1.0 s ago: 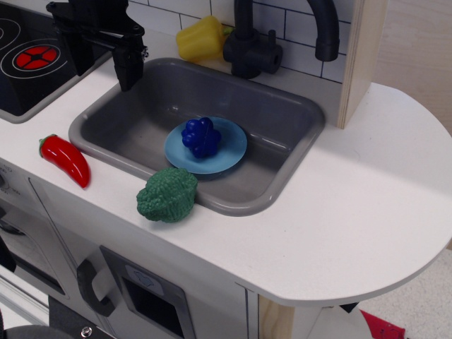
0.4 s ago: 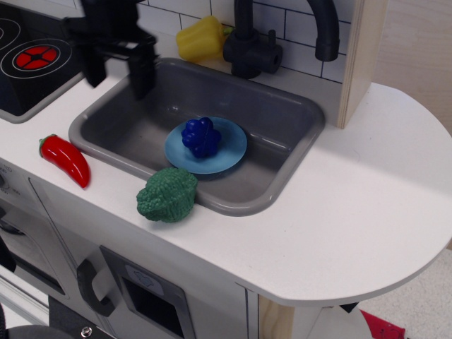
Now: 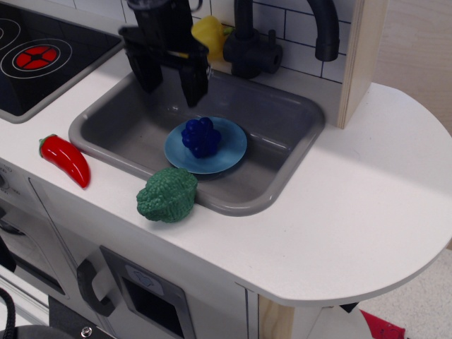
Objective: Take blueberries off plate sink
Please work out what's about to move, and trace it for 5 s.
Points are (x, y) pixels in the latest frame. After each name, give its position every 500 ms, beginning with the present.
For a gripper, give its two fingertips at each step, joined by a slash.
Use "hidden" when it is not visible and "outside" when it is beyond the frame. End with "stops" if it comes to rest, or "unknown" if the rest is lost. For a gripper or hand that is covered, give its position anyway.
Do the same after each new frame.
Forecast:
dark blue toy blueberries: (201, 137) (201, 137) (201, 137) (200, 134) (197, 130) (195, 126) (184, 140) (209, 165) (225, 177) (227, 184) (230, 192)
black robot gripper: (150, 91)/(194, 105) (161, 108)/(204, 122) (172, 125)/(214, 139) (175, 130)/(215, 143) (174, 126)/(209, 138) (172, 123)/(204, 134) (160, 136)/(190, 148) (187, 161)/(217, 172) (201, 172)/(233, 180) (191, 142)/(233, 148) (182, 111)/(232, 116)

